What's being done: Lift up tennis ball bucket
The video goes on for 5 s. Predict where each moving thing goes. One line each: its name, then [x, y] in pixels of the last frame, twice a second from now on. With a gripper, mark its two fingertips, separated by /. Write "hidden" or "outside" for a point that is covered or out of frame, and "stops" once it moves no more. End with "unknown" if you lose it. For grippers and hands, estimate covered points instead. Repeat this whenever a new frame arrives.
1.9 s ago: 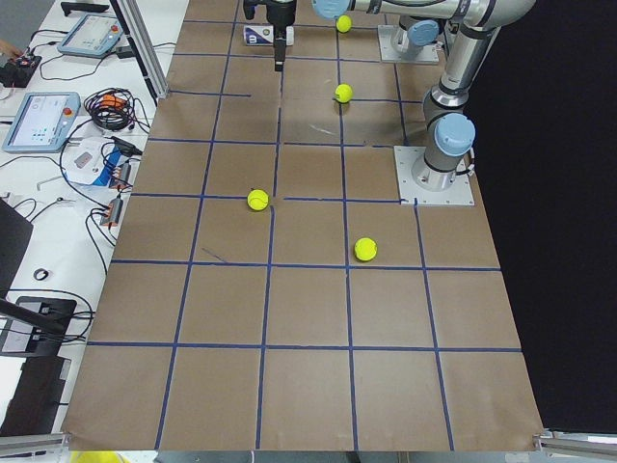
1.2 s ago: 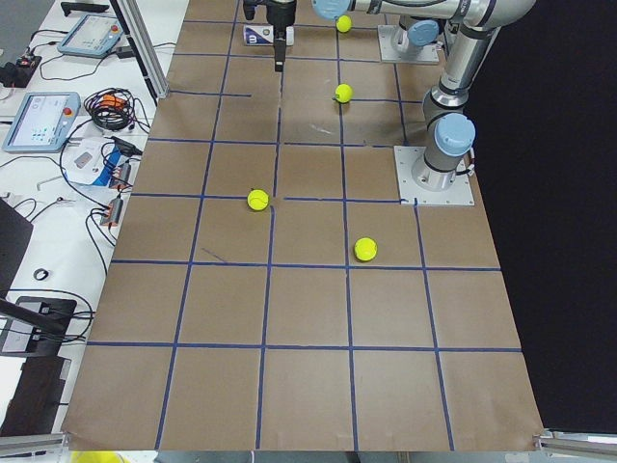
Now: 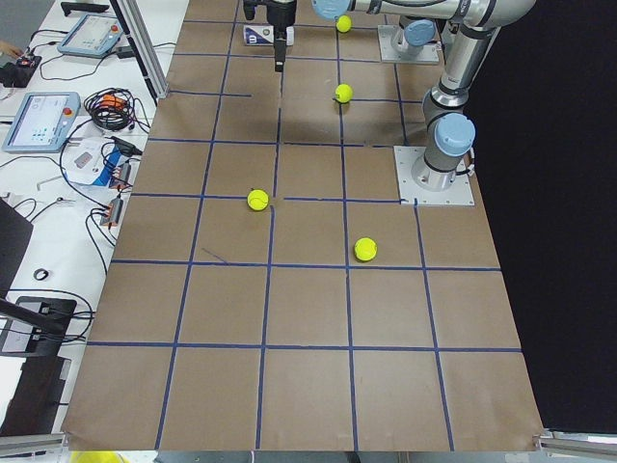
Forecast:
white and blue tennis ball can: [268, 36] [268, 36] [268, 36] [268, 36] [268, 36] [268, 36] [267, 35] [265, 32] [260, 31] [247, 39] [242, 64]
robot's right gripper: [278, 6]/outside [272, 19]/[272, 6] [267, 30]/[267, 17] [265, 37]/[266, 24] [264, 43]/[265, 30] [264, 45]/[265, 32] [263, 44]/[264, 32] [263, 41]/[263, 32] [257, 36]/[253, 26] [251, 46]/[240, 37] [251, 67]/[235, 61]

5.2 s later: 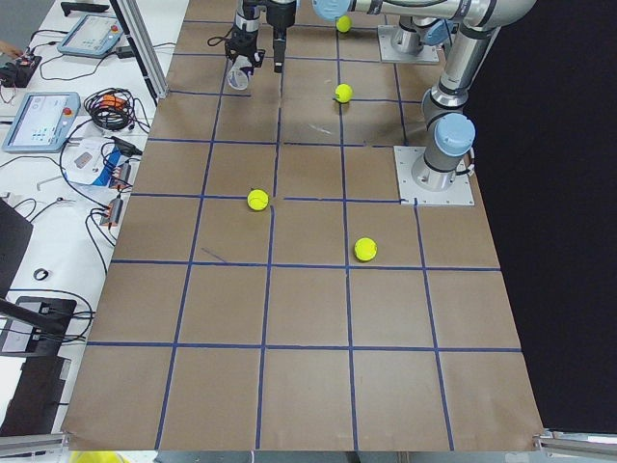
white and blue tennis ball can: [240, 72] [243, 80] [246, 87] [248, 92] [250, 95] [250, 94] [250, 90] [249, 86] [248, 82] [248, 77] [247, 72]
robot's left gripper: [278, 73]/[279, 55] [277, 73]/[279, 56] [271, 74]/[273, 57] [259, 93]/[261, 75] [243, 107]/[244, 86] [244, 118]/[243, 94] [249, 121]/[248, 96] [256, 109]/[253, 86] [254, 105]/[252, 85] [252, 97]/[251, 90] [249, 70]/[249, 69]
robot's right gripper: [252, 75]/[235, 70] [254, 87]/[237, 84] [254, 89]/[238, 87] [257, 92]/[240, 90] [261, 93]/[239, 90] [253, 81]/[230, 76] [250, 33]/[229, 21] [263, 1]/outside outside outside outside

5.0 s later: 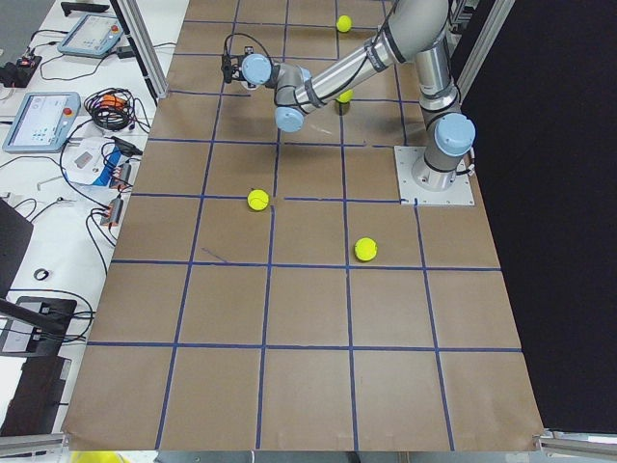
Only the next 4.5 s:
white and blue tennis ball can: [247, 71] [240, 66] [236, 76] [234, 85] [232, 93] [231, 99] stops
robot's left gripper: [249, 69]/[249, 67] [240, 55]/[239, 53] [239, 58]/[239, 57] [240, 65]/[241, 64] [241, 76]/[241, 75] [237, 80]/[245, 74] [235, 60]/[250, 48] [264, 56]/[273, 41] [281, 68]/[282, 50] [284, 69]/[283, 50]

